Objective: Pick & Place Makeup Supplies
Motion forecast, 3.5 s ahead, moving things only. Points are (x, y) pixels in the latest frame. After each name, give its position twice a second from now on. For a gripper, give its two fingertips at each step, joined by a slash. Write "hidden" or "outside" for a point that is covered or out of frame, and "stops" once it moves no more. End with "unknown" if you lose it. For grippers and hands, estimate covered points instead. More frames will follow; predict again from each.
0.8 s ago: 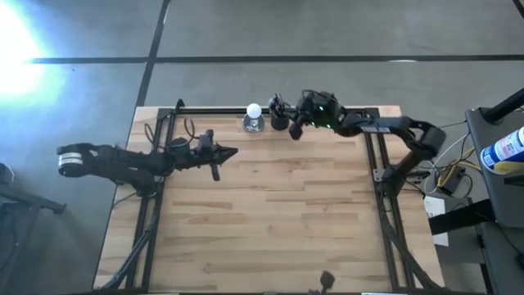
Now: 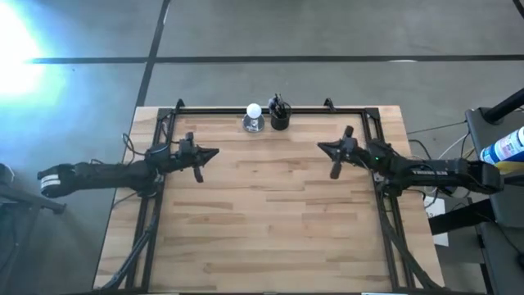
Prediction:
robot's left gripper: (219, 151)/(219, 151) (213, 151)/(213, 151) (206, 156)/(206, 156) stops
robot's right gripper: (317, 144)/(317, 144) (328, 151)/(328, 151) (333, 154)/(333, 154) stops

